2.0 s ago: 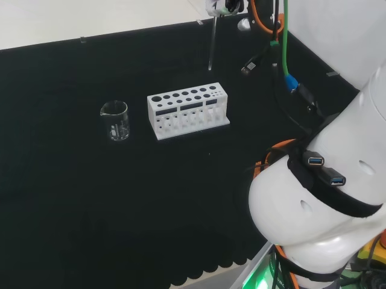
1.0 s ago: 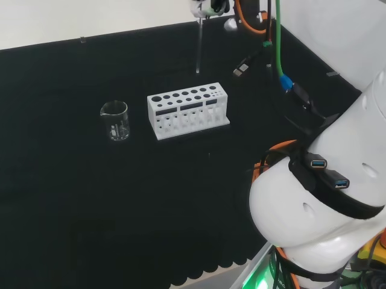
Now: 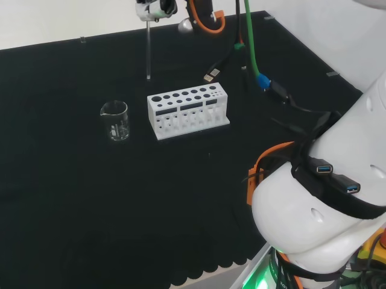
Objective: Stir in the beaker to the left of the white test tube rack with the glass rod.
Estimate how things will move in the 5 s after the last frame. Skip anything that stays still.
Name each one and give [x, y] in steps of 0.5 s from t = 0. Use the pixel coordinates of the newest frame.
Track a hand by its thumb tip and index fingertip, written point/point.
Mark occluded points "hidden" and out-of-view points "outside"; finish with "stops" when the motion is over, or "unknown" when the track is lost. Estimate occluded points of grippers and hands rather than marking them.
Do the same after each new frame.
glass rod: [148, 39] [129, 44] [117, 51] [114, 57] [113, 65] [114, 71] [115, 76] [116, 86] [113, 89] [110, 89] [118, 85]
robot hand: [151, 11]/[144, 13] [131, 16]/[124, 18] [118, 23]/[112, 25] [115, 30]/[108, 32] [113, 38]/[107, 40] [114, 44]/[107, 46] [115, 50]/[109, 52] [115, 61]/[109, 63] [113, 63]/[106, 66] [109, 63]/[102, 65] [118, 59]/[112, 61]

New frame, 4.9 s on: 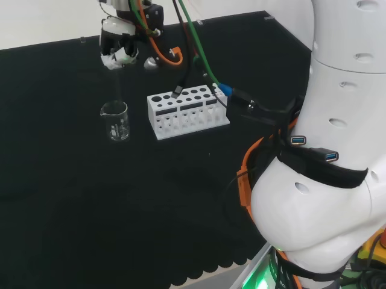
glass rod: [118, 84] [121, 89] [109, 91] [109, 86] [118, 86] [119, 93] [110, 89] [104, 93] [107, 92] [111, 90] [107, 88]
robot hand: [118, 58]/[111, 60] [121, 62]/[115, 64] [109, 64]/[102, 67] [109, 59]/[102, 62] [118, 59]/[111, 62] [118, 67]/[111, 70] [109, 63]/[103, 66] [104, 67]/[97, 70] [107, 66]/[100, 69] [111, 63]/[105, 66] [106, 61]/[99, 64]

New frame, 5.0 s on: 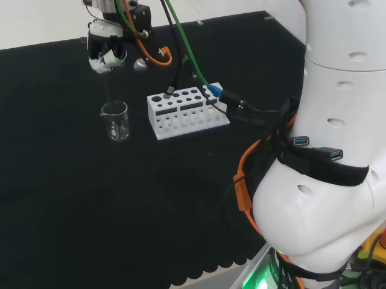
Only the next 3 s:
glass rod: [107, 88] [107, 84] [118, 89] [116, 90] [111, 91] [104, 91] [101, 91]
robot hand: [106, 61]/[99, 64] [106, 57]/[100, 60] [118, 62]/[111, 65] [116, 62]/[110, 65] [110, 64]/[104, 67] [103, 64]/[96, 68] [99, 64]/[92, 67]

